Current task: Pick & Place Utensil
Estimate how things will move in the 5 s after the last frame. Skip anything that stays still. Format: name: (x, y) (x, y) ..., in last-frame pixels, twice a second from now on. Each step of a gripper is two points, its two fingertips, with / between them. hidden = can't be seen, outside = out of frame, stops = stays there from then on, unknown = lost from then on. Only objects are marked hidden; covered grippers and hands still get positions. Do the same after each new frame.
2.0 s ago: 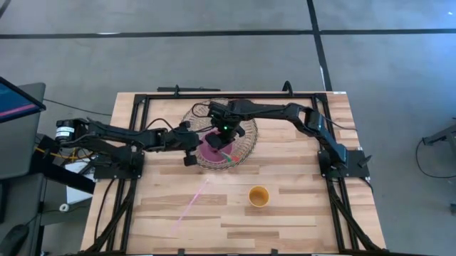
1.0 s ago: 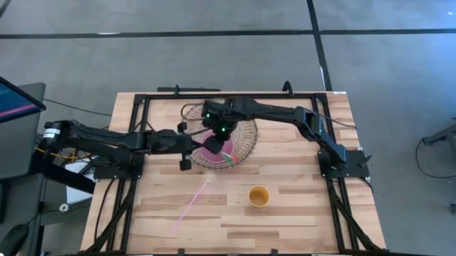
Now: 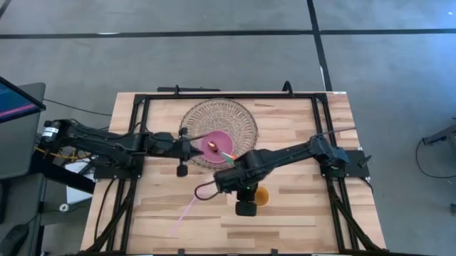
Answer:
orange cup: (259, 196) (259, 196) (259, 196) (259, 195) (259, 196) (260, 199) (260, 199) (253, 155) (245, 110) (242, 119) (240, 121)
robot's left gripper: (203, 154)/(203, 154) (197, 172)/(197, 172) (197, 171)/(197, 171) stops
robot's right gripper: (244, 199)/(244, 195) (252, 202)/(252, 198) (261, 193)/(261, 190) (260, 190)/(261, 187) (260, 190)/(260, 187) (261, 194)/(261, 191) (260, 192)/(260, 191) (256, 148)/(256, 148) (247, 104)/(247, 104) (243, 115)/(243, 115) (242, 117)/(243, 115)

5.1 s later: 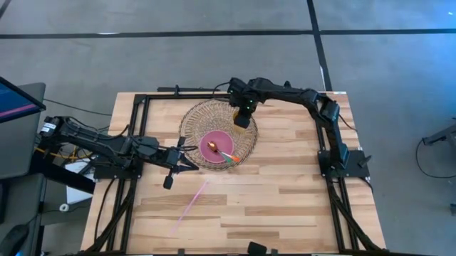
pink straw: (190, 207) (190, 207) (190, 207) (190, 207) (190, 207) (190, 207) (190, 207) (190, 207) (190, 207) (192, 203) (205, 201)
robot's left gripper: (199, 168)/(199, 169) (199, 168)/(199, 169) (199, 168)/(199, 169) (204, 171)/(204, 172) (205, 178)/(204, 179) (210, 172)/(210, 174) (222, 179)/(221, 185) (203, 186)/(204, 191) (200, 186)/(201, 190) (202, 188)/(202, 189) (214, 200)/(214, 200)
robot's right gripper: (241, 117)/(242, 114) (235, 110)/(236, 106) (229, 125)/(230, 121) (241, 146)/(241, 142) (254, 153)/(254, 149) (255, 152)/(256, 148) (254, 147)/(255, 143) stops

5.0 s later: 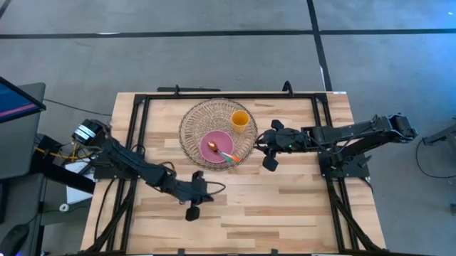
pink straw: (204, 203) (214, 179) (222, 143) (230, 122) (235, 118) (239, 113) (242, 112) (245, 122) stops
robot's left gripper: (213, 201)/(213, 201) (214, 180)/(214, 180) (223, 139)/(223, 139) (234, 119)/(234, 120) (242, 106)/(242, 106) (243, 107)/(243, 109) (244, 107)/(244, 114) (234, 103)/(234, 112) (203, 111)/(203, 121) (184, 125)/(183, 135) (172, 137)/(168, 147)
robot's right gripper: (253, 147)/(254, 144) (253, 147)/(254, 144) (253, 147)/(254, 143) (253, 144)/(254, 140) (253, 143)/(254, 139) (253, 143)/(254, 139) (253, 143)/(254, 139) (251, 147)/(252, 143) (248, 149)/(248, 145) (256, 151)/(257, 147) (268, 176)/(266, 171)

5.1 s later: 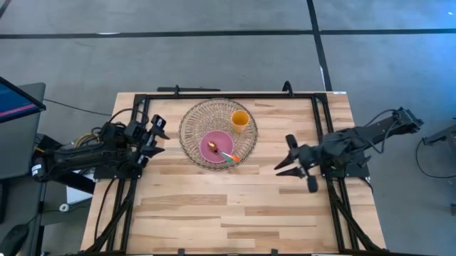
robot's left gripper: (170, 139)/(165, 149) (173, 141)/(169, 150) (174, 131)/(171, 140) (173, 125)/(171, 134) (173, 126)/(171, 134) (173, 127)/(171, 135) (176, 132)/(173, 141) (184, 136)/(182, 145) (185, 136)/(185, 145) (176, 137)/(175, 145) (179, 137)/(180, 145)
robot's right gripper: (275, 175)/(273, 171) (293, 168)/(290, 164) (299, 165)/(298, 161) (293, 160)/(292, 155) (288, 156)/(287, 152) (285, 155)/(285, 151) (284, 150)/(284, 146) (285, 144)/(285, 140) stops

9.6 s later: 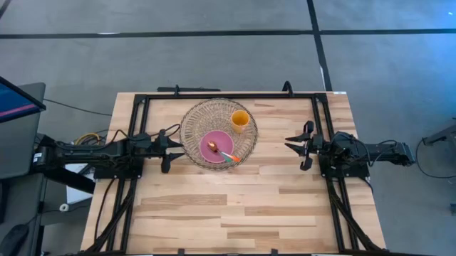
robot's left gripper: (183, 146)/(184, 154) (183, 146)/(185, 153) (183, 145)/(185, 152) (182, 141)/(183, 148) stops

